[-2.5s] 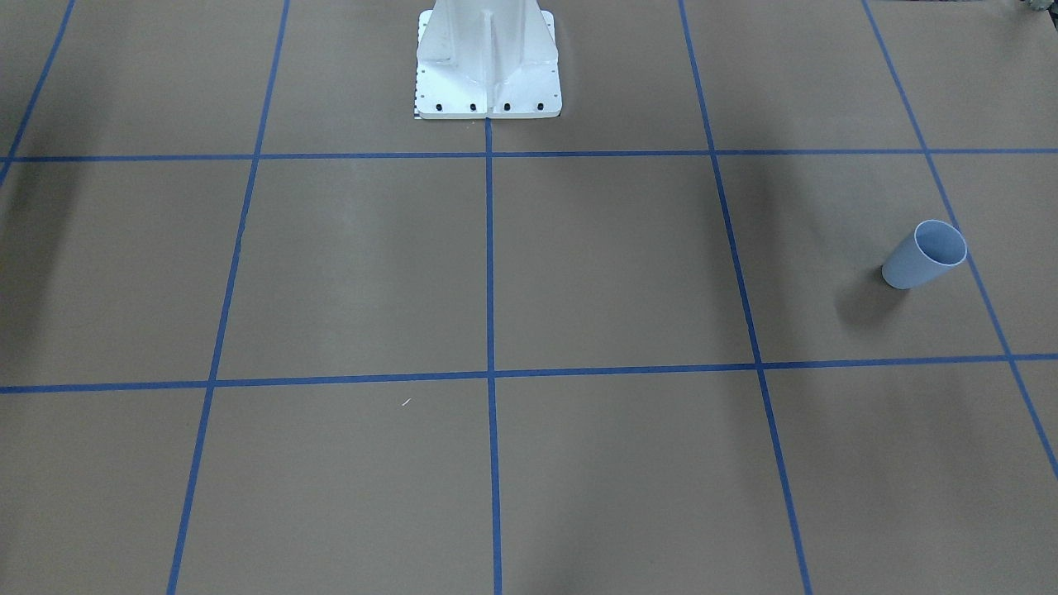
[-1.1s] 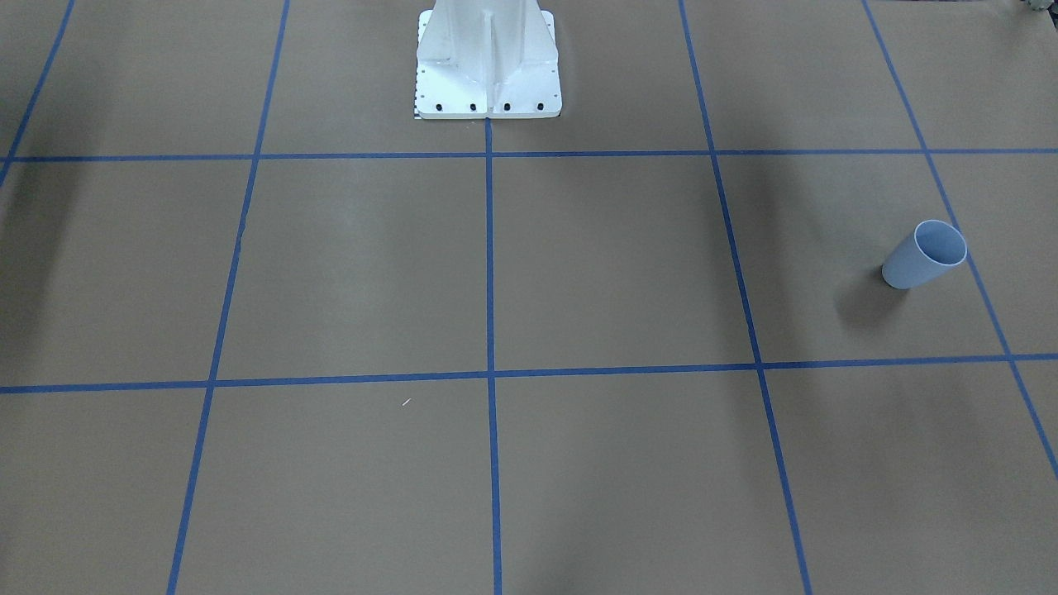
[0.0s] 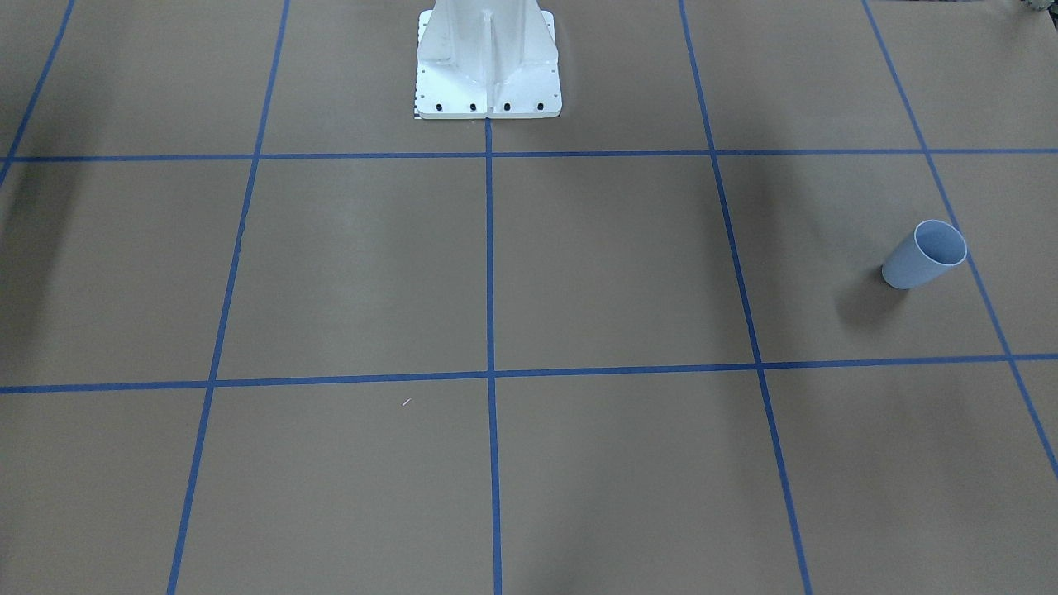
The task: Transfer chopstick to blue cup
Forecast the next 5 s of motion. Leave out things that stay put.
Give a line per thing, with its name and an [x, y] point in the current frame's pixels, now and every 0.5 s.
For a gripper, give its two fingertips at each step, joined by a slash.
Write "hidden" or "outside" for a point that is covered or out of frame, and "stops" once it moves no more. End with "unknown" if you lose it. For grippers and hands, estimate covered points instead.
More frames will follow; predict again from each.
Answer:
blue cup: [924, 255] [924, 255] [924, 255] [924, 255] [920, 254] [916, 253] [911, 253] [780, 272] [628, 293] [514, 315] [482, 330]
robot's left gripper: outside outside outside/[1001, 238] [1022, 246]/[968, 243] [987, 253]/[935, 247] [969, 260]/[921, 255] [935, 258]/[931, 258] [907, 267]/[904, 267] [696, 283]/[693, 283] [524, 312]/[521, 313] [505, 320]/[503, 320]

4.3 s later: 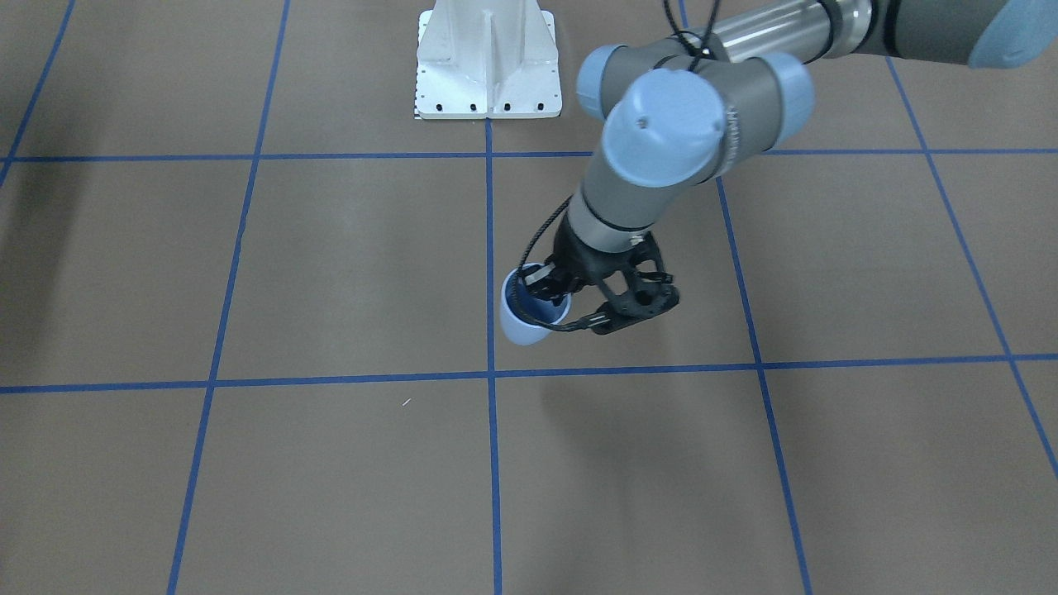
blue cup: [531, 307] [485, 328] [487, 327] [496, 322] stops
robot's left gripper: [559, 297]/[556, 298] [506, 320]/[503, 321] [515, 316]/[513, 317] [527, 310]/[524, 311] [548, 296]/[514, 303] [676, 291]/[610, 300] [730, 294]/[662, 301] stops

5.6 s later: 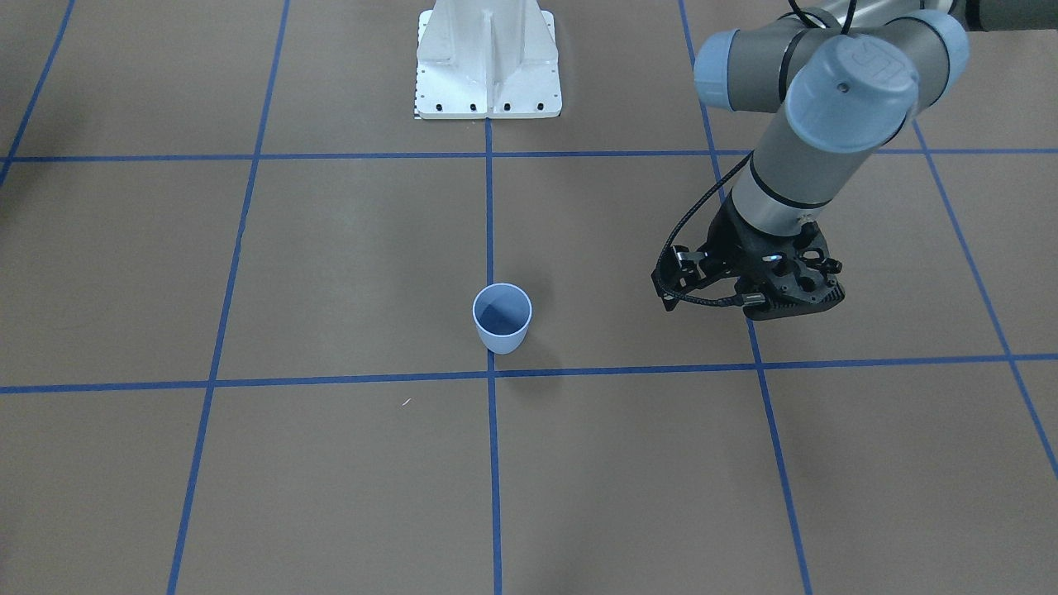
robot's left gripper: [736, 294]/[669, 302] [741, 289]/[675, 297] [743, 288]/[676, 297] [743, 289]/[677, 297] [744, 289]/[678, 298] [744, 289]/[678, 298] [744, 289]/[678, 298] [746, 290]/[681, 299] [752, 290]/[686, 298] [902, 332]/[828, 338] outside/[996, 337]

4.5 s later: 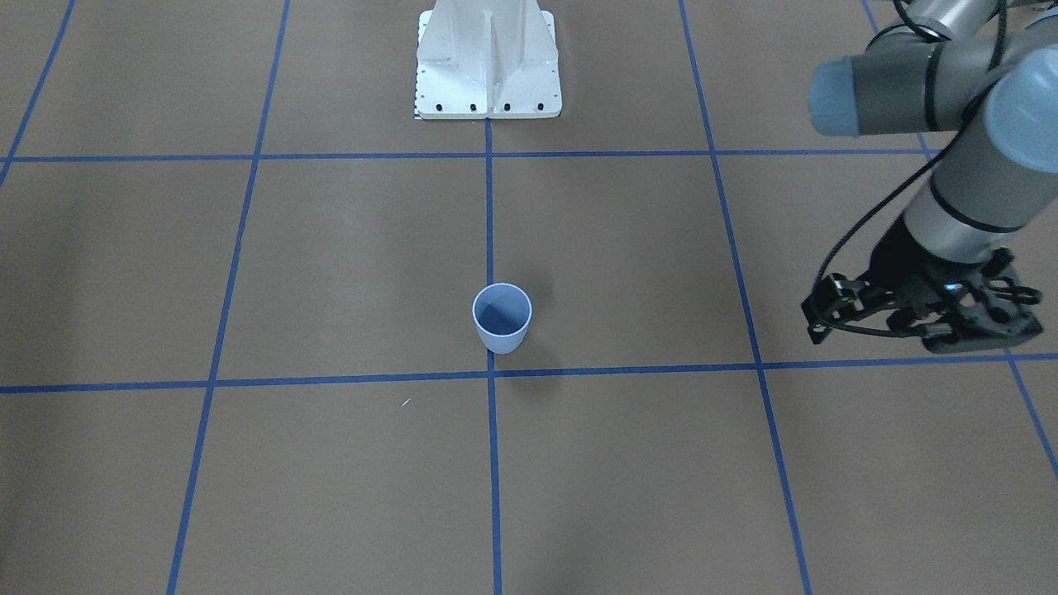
pink chopstick: hidden hidden hidden [430, 268] [453, 279] [478, 292] [496, 300] [503, 306] [505, 322] [506, 332] [506, 332]
robot's left gripper: [887, 329]/[814, 335] outside/[986, 340] outside outside outside outside outside outside outside outside outside
robot's right gripper: outside outside [213, 278]/[203, 279] [417, 258]/[408, 260] [473, 267]/[465, 269] [487, 279]/[479, 280] [501, 299]/[493, 300] [503, 294]/[496, 296] [511, 297]/[468, 306] [438, 327]/[353, 337] [84, 345]/outside

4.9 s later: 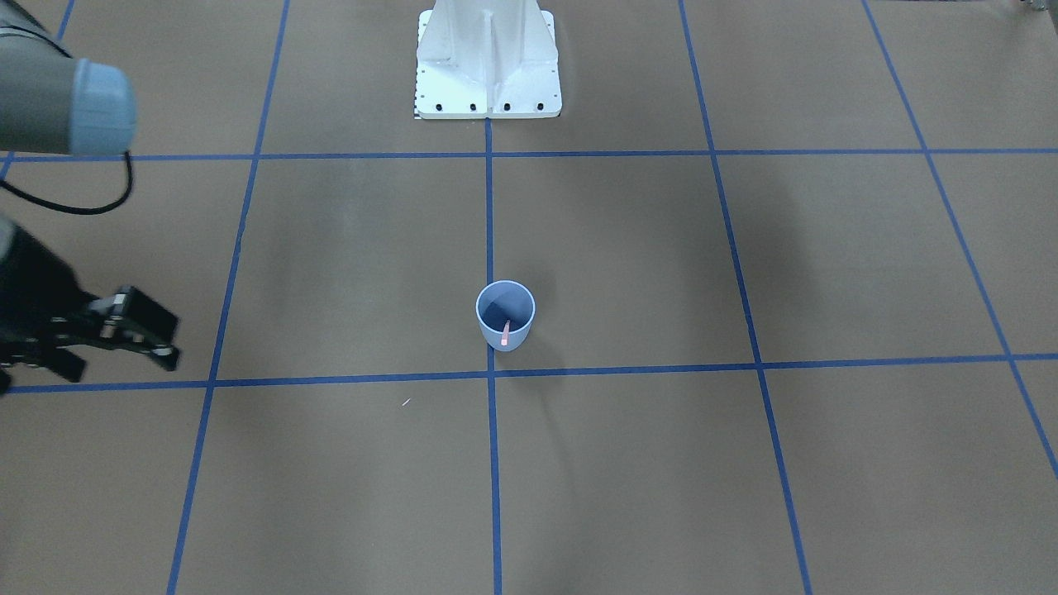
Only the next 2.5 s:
robot's right gripper: [175, 350]/[85, 360] outside outside outside outside outside

